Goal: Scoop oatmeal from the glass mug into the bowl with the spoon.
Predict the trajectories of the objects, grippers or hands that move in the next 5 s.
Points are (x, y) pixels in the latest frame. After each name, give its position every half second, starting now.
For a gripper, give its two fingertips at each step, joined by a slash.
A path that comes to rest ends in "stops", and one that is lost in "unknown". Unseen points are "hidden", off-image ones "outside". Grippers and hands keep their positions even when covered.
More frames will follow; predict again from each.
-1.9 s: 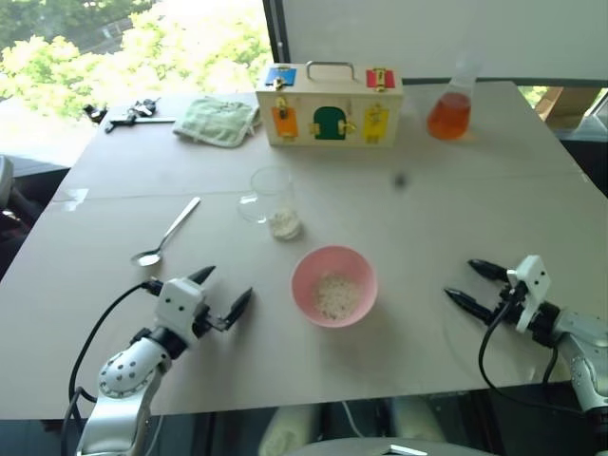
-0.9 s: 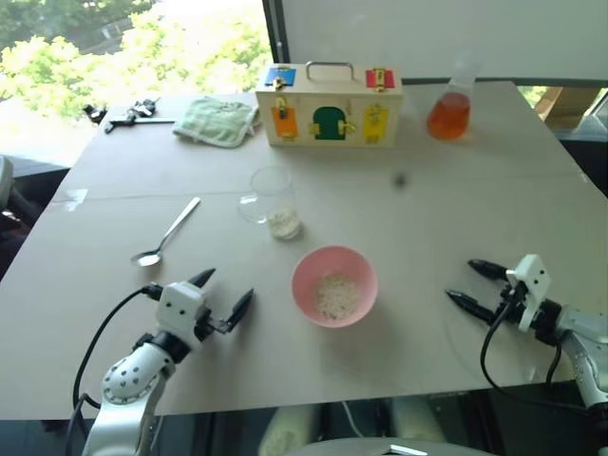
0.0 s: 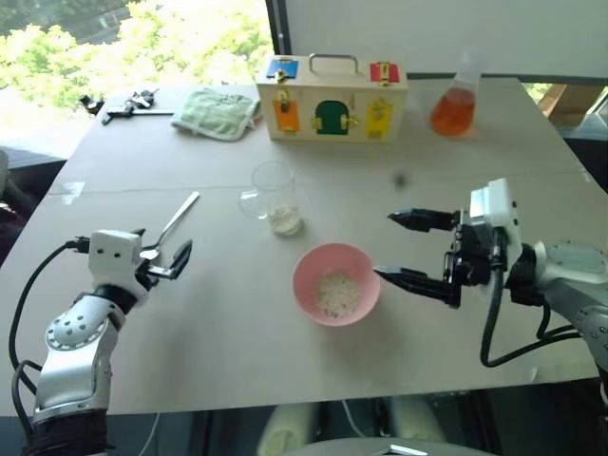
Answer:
metal spoon: (165, 229) (163, 227) (159, 228) (157, 246) (248, 242) (314, 239) (318, 239) (321, 232) (364, 194) (379, 172) (385, 155)
glass mug: (275, 199) (273, 197) (263, 199) (261, 199) (269, 198) (271, 198) (271, 198) (265, 198) stops
left gripper: (145, 229)/(192, 239) (139, 241)/(182, 236) (148, 235)/(164, 236) (151, 256)/(158, 256) (238, 254)/(244, 256) (302, 247)/(307, 251) (307, 246)/(312, 250) (298, 232)/(325, 264) (188, 202)/(239, 228) (180, 192)/(222, 211) (203, 189)/(229, 202)
right gripper: (388, 217)/(372, 269) (378, 219)/(360, 274) (377, 208)/(358, 263) (379, 202)/(360, 253) (372, 214)/(356, 256) (357, 214)/(338, 232) (349, 212)/(338, 219) (353, 199)/(344, 204) (400, 161)/(391, 166) (416, 139)/(408, 143) (422, 122)/(414, 126)

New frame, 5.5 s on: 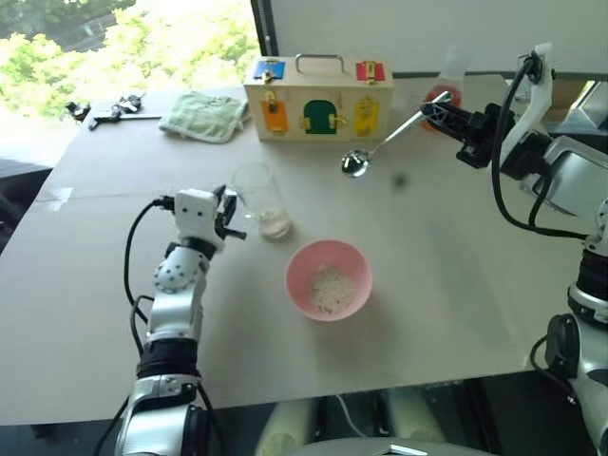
metal spoon: (390, 138) (364, 130) (341, 147) (332, 176) (352, 162) (366, 152) (372, 146) (372, 149) (357, 199) (355, 223) (346, 225)
glass mug: (260, 200) (295, 185) (319, 178) (322, 179) (323, 182) (321, 182) (316, 182) (311, 180) (305, 179) stops
left gripper: (226, 185)/(236, 194) (265, 161)/(271, 168) (294, 148)/(300, 155) (305, 148)/(311, 154) (304, 150)/(311, 156) (301, 150)/(308, 156) (296, 148)/(303, 154) (291, 146)/(297, 153) (282, 146)/(289, 152) stops
right gripper: (428, 105)/(420, 108) (394, 92)/(385, 96) (361, 110)/(352, 115) (347, 145)/(340, 150) (379, 129)/(371, 134) (401, 118)/(393, 122) (415, 110)/(408, 113) (419, 110)/(412, 114) (401, 159)/(394, 164) (382, 181)/(375, 186) (357, 185)/(350, 191)

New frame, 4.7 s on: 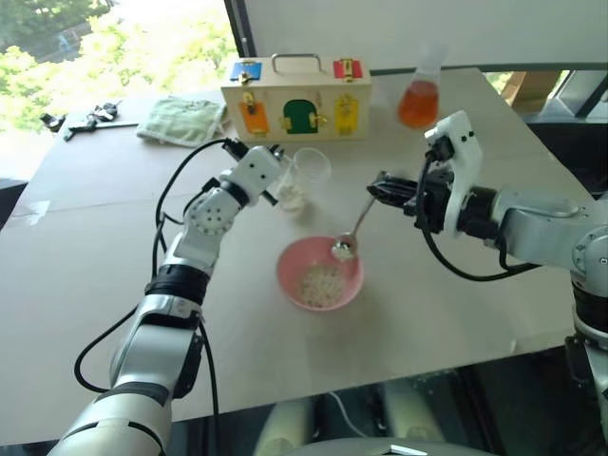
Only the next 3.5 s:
metal spoon: (357, 225) (339, 226) (333, 209) (360, 129) (345, 139) (312, 186) (290, 188) (293, 189)
glass mug: (301, 179) (301, 179) (301, 178) (301, 177) (308, 177) (305, 179) (281, 188) (283, 189)
left gripper: (277, 145)/(284, 151) (279, 144)/(285, 151) (279, 145)/(285, 151) (277, 146)/(284, 152) (283, 147)/(290, 153) (279, 156)/(288, 163) (236, 195)/(261, 203) (214, 226)/(253, 237)
right gripper: (374, 183)/(367, 188) (347, 187)/(341, 194) (344, 174)/(340, 181) (398, 87)/(389, 91) (386, 79)/(376, 82) (378, 93)/(365, 95) (428, 138)/(413, 142) (456, 206)/(427, 218)

